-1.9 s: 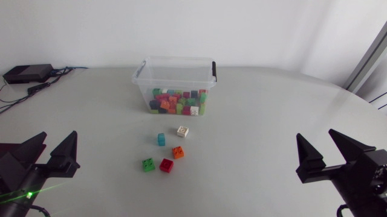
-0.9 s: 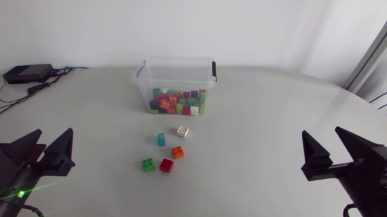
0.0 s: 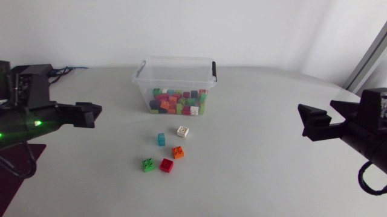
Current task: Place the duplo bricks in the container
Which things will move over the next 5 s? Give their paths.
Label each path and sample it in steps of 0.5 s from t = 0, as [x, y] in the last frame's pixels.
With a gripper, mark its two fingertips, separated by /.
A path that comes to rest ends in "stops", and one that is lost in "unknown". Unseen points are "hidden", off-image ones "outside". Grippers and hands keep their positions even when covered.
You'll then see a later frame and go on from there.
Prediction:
green duplo brick: [148, 165] [148, 165] [148, 165] [148, 165] [150, 161] [140, 140] [134, 104] [132, 83] [134, 71] [147, 64] [164, 85]
orange duplo brick: [178, 152] [178, 152] [178, 152] [178, 152] [178, 152] [178, 152] [178, 152] [178, 152] [179, 152] [183, 140] [196, 110]
robot's left gripper: [76, 110]/[105, 112] [115, 128]/[136, 141] [134, 147]/[145, 168] [143, 158]/[149, 177] [147, 161]/[150, 170] [137, 146]/[140, 153] [131, 106]/[135, 112] [130, 87]/[135, 92] [132, 73]/[137, 78] [146, 69]/[152, 73] [148, 65]/[161, 73]
robot's right gripper: [294, 109]/[327, 106] [277, 124]/[306, 120] [263, 145]/[285, 131] [238, 153]/[255, 133] [219, 159]/[231, 139] [188, 157]/[203, 140] [175, 156]/[192, 142] [171, 161]/[188, 149] [174, 159]/[185, 151] [179, 151]/[186, 146] [192, 114]/[200, 111]

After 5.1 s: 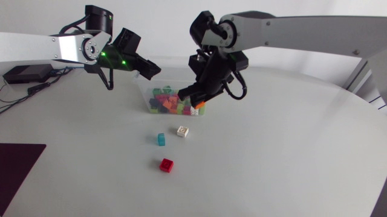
orange duplo brick: [198, 103] [200, 63] [201, 60] [193, 63] [193, 100] [191, 104] [191, 104] hidden hidden hidden hidden
light blue duplo brick: [161, 139] [161, 139] [161, 139] [161, 139] [161, 139] [161, 139] [161, 139] [159, 132] [156, 114] [156, 94] [156, 74]
robot's left gripper: [147, 64]/[162, 73] [140, 81]/[153, 97] [146, 103]/[154, 122] [151, 120]/[157, 140] [157, 130]/[160, 151] [160, 133]/[161, 154] [162, 134]/[163, 150] [163, 140]/[164, 147] [155, 109]/[157, 116] [153, 81]/[156, 87] [154, 70]/[158, 75]
robot's right gripper: [193, 108]/[201, 105] [194, 68]/[203, 66] [195, 64]/[203, 63] [186, 58]/[194, 57] [181, 67]/[200, 61] [180, 95]/[201, 82] [186, 131]/[201, 114] [186, 145]/[198, 129] [180, 141]/[190, 125] [179, 137]/[187, 125] [182, 138]/[185, 132]

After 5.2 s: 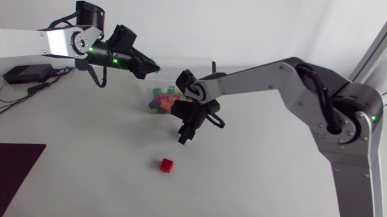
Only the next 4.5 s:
light blue duplo brick: [155, 66] [169, 73] [194, 94] stops
white duplo brick: hidden [191, 117] [198, 90] [194, 63] [193, 68] [192, 72] [192, 87] [193, 104] stops
red duplo brick: [166, 165] [166, 165] [166, 165] [166, 165] [166, 165] [166, 165] [166, 165] [165, 164] [168, 128] [170, 92]
robot's left gripper: [156, 66]/[160, 71] [157, 62]/[168, 70] [146, 71]/[159, 86] [158, 109]/[163, 132] [164, 129]/[162, 155] [167, 148]/[160, 173] [171, 158]/[163, 181] [167, 165]/[164, 173] [167, 137]/[165, 145] [171, 96]/[172, 103]
robot's right gripper: [184, 141]/[188, 135] [191, 124]/[195, 118] [197, 97]/[202, 92] [193, 70]/[199, 65] [188, 67]/[194, 64] [186, 72]/[193, 68] [185, 71]/[203, 62] [209, 75]/[230, 63] [236, 90]/[261, 77] [253, 105]/[279, 91]

